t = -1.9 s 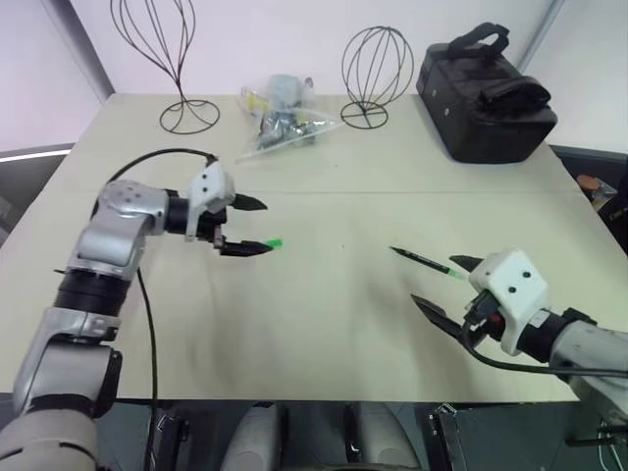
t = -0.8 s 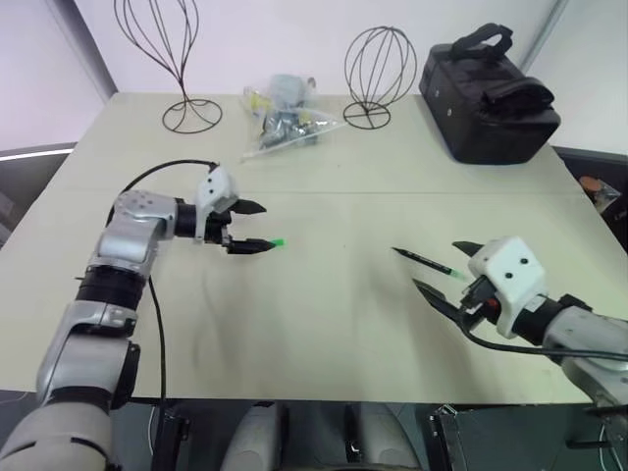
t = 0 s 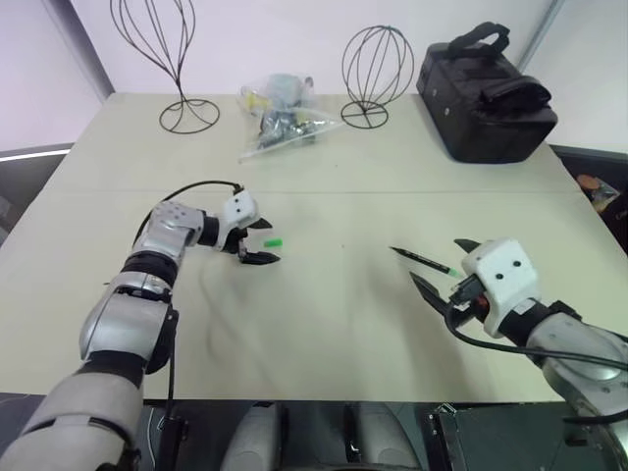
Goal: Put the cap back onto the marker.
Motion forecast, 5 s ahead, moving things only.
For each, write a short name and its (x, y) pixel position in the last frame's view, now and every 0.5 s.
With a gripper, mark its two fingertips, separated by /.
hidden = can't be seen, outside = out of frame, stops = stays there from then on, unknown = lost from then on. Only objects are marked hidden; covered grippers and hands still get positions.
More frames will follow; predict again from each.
green marker cap: (273, 242) (273, 242) (274, 241) (285, 239) (297, 235) (302, 232) (308, 230) (305, 226) (309, 225) (314, 229) (330, 234)
black marker: (428, 262) (428, 262) (428, 262) (428, 262) (428, 262) (428, 262) (428, 262) (428, 261) (431, 258) (437, 259) (421, 246)
left gripper: (273, 227)/(281, 259) (277, 229)/(282, 256) (278, 238)/(280, 244) (290, 236)/(291, 242) (302, 231)/(302, 239) (308, 229)/(308, 237) (314, 226)/(314, 235) (311, 222)/(311, 231) (314, 221)/(314, 229) (319, 225)/(319, 234) (336, 230)/(334, 238)
right gripper: (453, 240)/(409, 272) (453, 240)/(409, 272) (454, 241)/(411, 274) (457, 244)/(415, 276) (455, 243)/(418, 275) (451, 243)/(422, 273) (446, 243)/(425, 272) (440, 247)/(423, 271) (433, 257)/(431, 263) (441, 257)/(439, 262) (426, 244)/(424, 250)

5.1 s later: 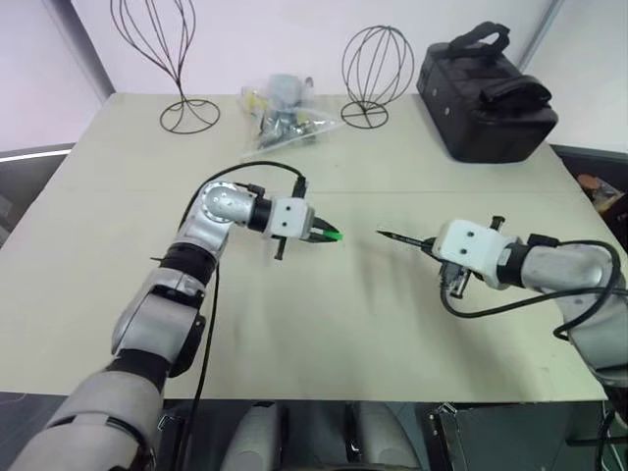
black marker: (418, 243) (392, 244) (386, 246) (386, 246) (386, 246) (385, 248) stops
right gripper: (423, 241)/(421, 247) (398, 243)/(396, 250) (392, 245)/(390, 252) (393, 245)/(390, 252) (394, 245)/(391, 252) (392, 246)/(391, 253) stops

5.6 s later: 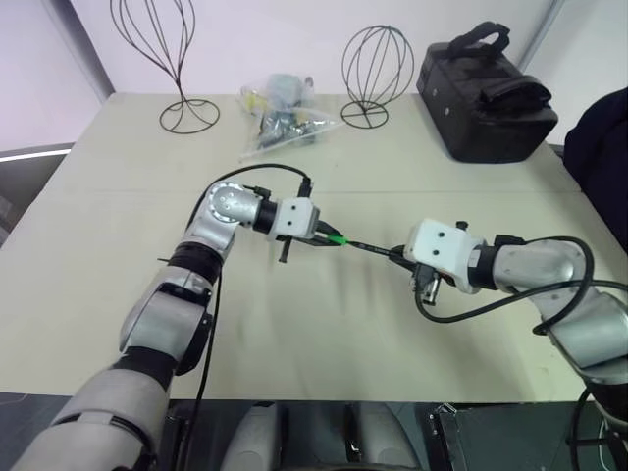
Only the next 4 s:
green marker cap: (338, 239) (338, 240) (336, 240) (335, 239) (336, 240) (351, 233) (395, 231) (432, 250) (442, 261)
black marker: (380, 250) (376, 249) (372, 248) (369, 246) (370, 247) (384, 243) (419, 250) (446, 276) (453, 289)
left gripper: (343, 235)/(342, 245) (344, 236)/(343, 246) (342, 236)/(341, 246) (341, 235)/(340, 244) (348, 227)/(340, 255) (343, 211)/(336, 257) (319, 206)/(328, 249) (314, 225)/(326, 267) (320, 248)/(319, 296)
right gripper: (390, 249)/(388, 257) (385, 248)/(383, 256) (381, 247)/(379, 254) (378, 244)/(376, 252) (379, 245)/(377, 253) (394, 243)/(391, 250) (427, 252)/(423, 257) (450, 279)/(445, 282) (458, 291)/(449, 294)

